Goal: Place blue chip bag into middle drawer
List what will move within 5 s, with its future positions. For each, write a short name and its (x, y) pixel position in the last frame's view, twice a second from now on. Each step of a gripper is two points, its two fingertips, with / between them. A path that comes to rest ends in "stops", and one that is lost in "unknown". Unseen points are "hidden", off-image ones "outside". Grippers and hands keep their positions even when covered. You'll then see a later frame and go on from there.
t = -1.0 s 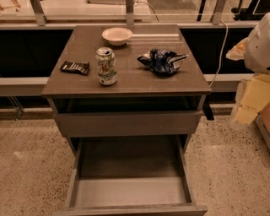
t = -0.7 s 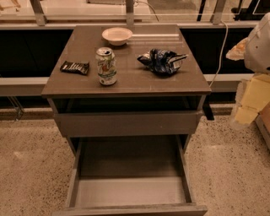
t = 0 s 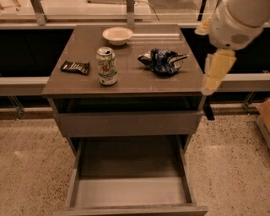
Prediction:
blue chip bag: (162, 62) (162, 62) (159, 60) (156, 58) (159, 59) (166, 63) (173, 76) (180, 93) (188, 111) (172, 128) (159, 151)
robot gripper with yellow fingers: (196, 32)/(206, 92) (174, 23)/(182, 76) (164, 30)/(169, 69) (161, 45)/(164, 67) (167, 51)/(168, 66) (177, 53)/(178, 65) (186, 65)/(187, 77) (193, 83)/(194, 95) (201, 102)/(202, 114) (185, 120)/(186, 131) (170, 145)/(170, 156)

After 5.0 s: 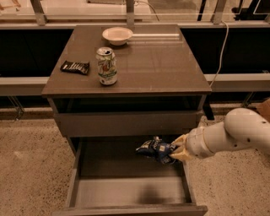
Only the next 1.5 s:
blue chip bag: (159, 151) (159, 167) (160, 183) (160, 193)
robot gripper with yellow fingers: (170, 145)/(170, 156) (170, 141)/(170, 165) (170, 137)/(170, 175) (170, 134)/(170, 182)

